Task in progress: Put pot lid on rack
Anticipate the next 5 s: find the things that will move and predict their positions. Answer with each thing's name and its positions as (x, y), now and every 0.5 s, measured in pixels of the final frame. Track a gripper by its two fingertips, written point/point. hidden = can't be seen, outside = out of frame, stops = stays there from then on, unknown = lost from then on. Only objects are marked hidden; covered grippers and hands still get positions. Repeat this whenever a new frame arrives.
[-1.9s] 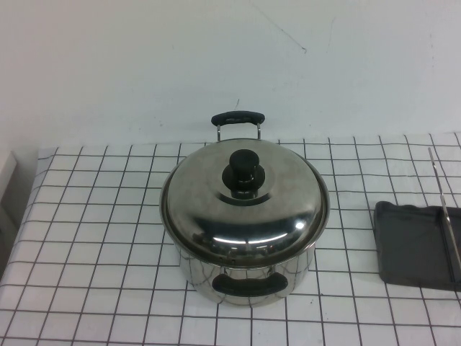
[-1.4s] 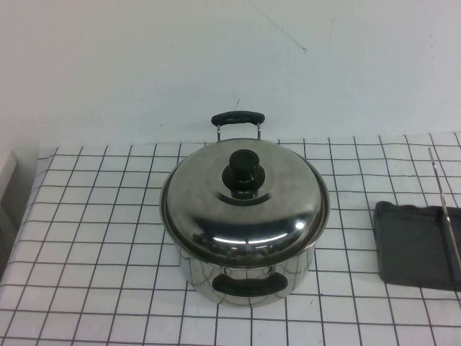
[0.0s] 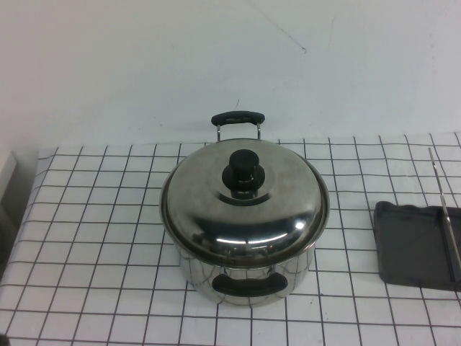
steel pot lid with black knob: (244, 200) (244, 200) (244, 200) (244, 200) (244, 200) (241, 199) (241, 135) (317, 251) (354, 187) (356, 183) (357, 179)
robot's left gripper: outside (85, 176)/(128, 191) (198, 142)/(235, 160) (230, 138)/(263, 154) (237, 144)/(269, 155) (248, 149)/(269, 157) (238, 57)/(266, 71) (321, 168)/(341, 183) (325, 102)/(339, 98) (312, 104)/(317, 89) (318, 122)/(324, 106)

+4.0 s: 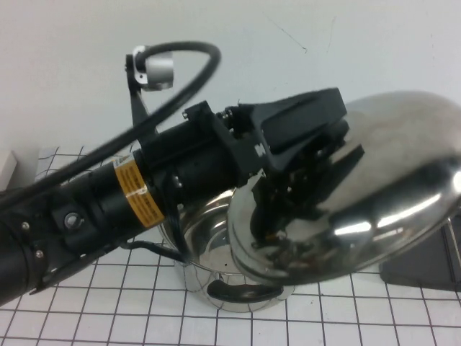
steel pot lid with black knob: (354, 187) (356, 183) (357, 179) (359, 176) (360, 177) (364, 167) (380, 138) (408, 147) (436, 156) (458, 165) (458, 176)
robot's left gripper: (325, 102)/(339, 98) (312, 104)/(317, 89) (318, 122)/(324, 106) (320, 123)/(327, 109) (320, 123)/(327, 109) (323, 125)/(331, 113) (308, 127)/(326, 114) (237, 89)/(242, 90) (206, 136)/(206, 136) (200, 170)/(200, 170) (197, 188)/(197, 188)
robot's right gripper: outside outside outside outside (432, 90)/(430, 117) (370, 115)/(371, 121) (381, 77)/(382, 78) (452, 104)/(455, 103) outside (439, 131)/(443, 131) (430, 138)/(439, 138)

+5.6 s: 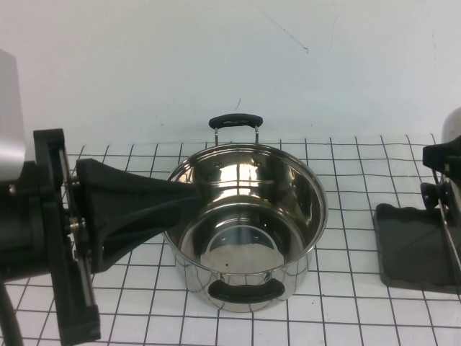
steel pot lid with black knob: (458, 189) (459, 195) stops
robot's left gripper: (200, 202)/(200, 202) (198, 195)/(198, 195) (112, 133)/(113, 133) (31, 270)/(31, 271) outside outside outside outside outside outside outside
robot's right gripper: (420, 147)/(448, 143) outside outside outside outside outside outside outside stops

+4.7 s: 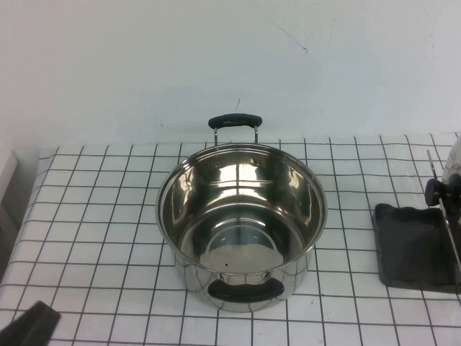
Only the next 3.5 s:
robot's left gripper: (56, 311)/(56, 311) outside outside outside stops

